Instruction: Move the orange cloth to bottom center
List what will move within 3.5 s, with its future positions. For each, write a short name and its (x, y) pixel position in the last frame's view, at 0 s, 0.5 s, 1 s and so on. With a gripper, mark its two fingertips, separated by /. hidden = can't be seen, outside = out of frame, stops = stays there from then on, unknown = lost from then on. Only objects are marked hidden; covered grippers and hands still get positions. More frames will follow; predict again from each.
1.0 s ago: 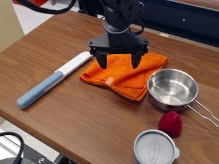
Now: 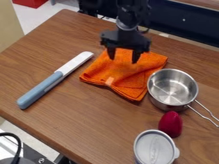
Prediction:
orange cloth: (125, 70) (123, 71) (121, 76) (110, 93) (100, 109) (93, 121) stops
black robot gripper: (112, 60)/(134, 63) (118, 72)/(125, 73) (117, 79)/(120, 80) (107, 97)/(111, 97) (97, 112)/(101, 112) (89, 121)/(95, 122) (88, 111)/(103, 111) (79, 101)/(113, 99)

